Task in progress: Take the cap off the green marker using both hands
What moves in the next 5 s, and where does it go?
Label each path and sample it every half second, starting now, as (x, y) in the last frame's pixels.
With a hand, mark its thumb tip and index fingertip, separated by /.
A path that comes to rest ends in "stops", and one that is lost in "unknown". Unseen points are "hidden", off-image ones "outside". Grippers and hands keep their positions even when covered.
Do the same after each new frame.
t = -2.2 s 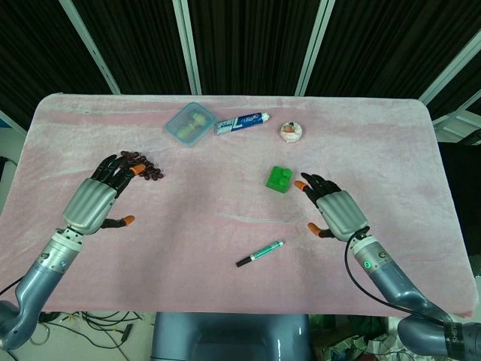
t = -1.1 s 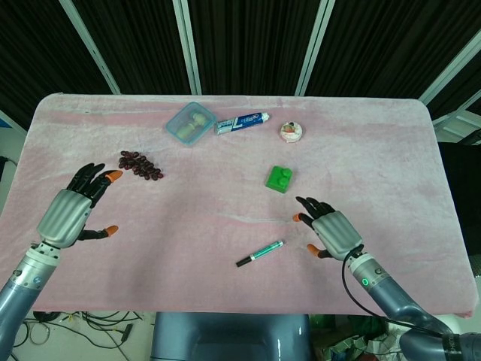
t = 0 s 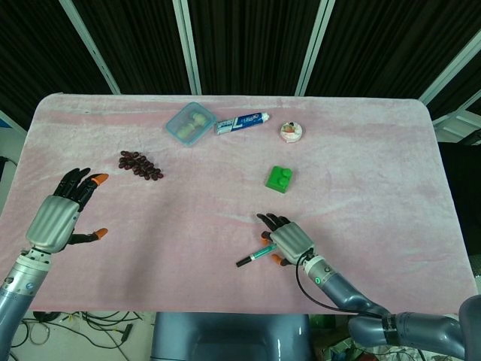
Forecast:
green marker: (264, 251) (264, 251) (264, 251) (264, 251) (264, 251) (265, 248) (274, 232) (263, 221) (251, 216) (250, 215) (254, 215)
black marker cap: (243, 262) (243, 262) (244, 262) (244, 262) (244, 261) (244, 258) (252, 237) (241, 224) (227, 217) stops
left robot hand: (107, 230)/(107, 175) (107, 229)/(107, 174) (105, 228)/(105, 174) (103, 227)/(104, 174) (103, 227)/(104, 174) (105, 228)/(106, 175) (123, 233)/(130, 183) (166, 235)/(180, 192) (204, 235)/(220, 200) (218, 233)/(229, 210) (217, 227)/(227, 209)
right robot hand: (273, 256)/(265, 244) (268, 253)/(263, 244) (267, 253)/(264, 245) (267, 253)/(265, 246) (267, 252)/(265, 246) (269, 249)/(266, 242) (278, 234)/(276, 226) (268, 224)/(267, 216) (255, 219)/(254, 211) stops

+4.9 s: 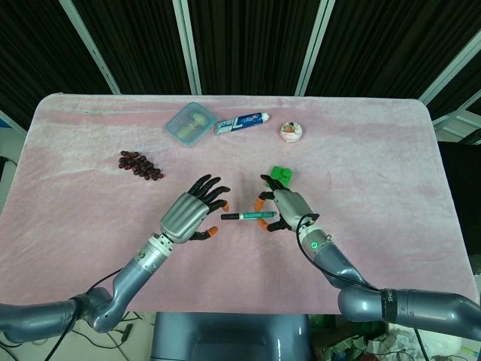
green marker: (254, 215) (253, 216) (253, 218) (253, 219) (253, 220) (256, 219) (268, 217) (288, 218) (302, 222) stops
black marker cap: (230, 217) (229, 218) (229, 219) (228, 221) (228, 221) (226, 220) (213, 215) (188, 212) (174, 214) (181, 220) (201, 230)
left robot hand: (217, 228)/(227, 210) (218, 225)/(226, 211) (221, 224)/(227, 213) (222, 224)/(228, 215) (223, 225)/(229, 217) (221, 223)/(226, 216) (208, 219)/(213, 211) (183, 216)/(187, 209) (170, 217)/(173, 211) (175, 222)/(178, 214) (187, 226)/(190, 209)
right robot hand: (258, 218)/(257, 211) (257, 220)/(256, 212) (257, 221)/(256, 213) (256, 223)/(256, 215) (257, 223)/(256, 215) (260, 222)/(260, 214) (272, 221)/(272, 213) (293, 221)/(293, 214) (307, 225)/(307, 218) (309, 230)/(309, 216) (317, 231)/(320, 188)

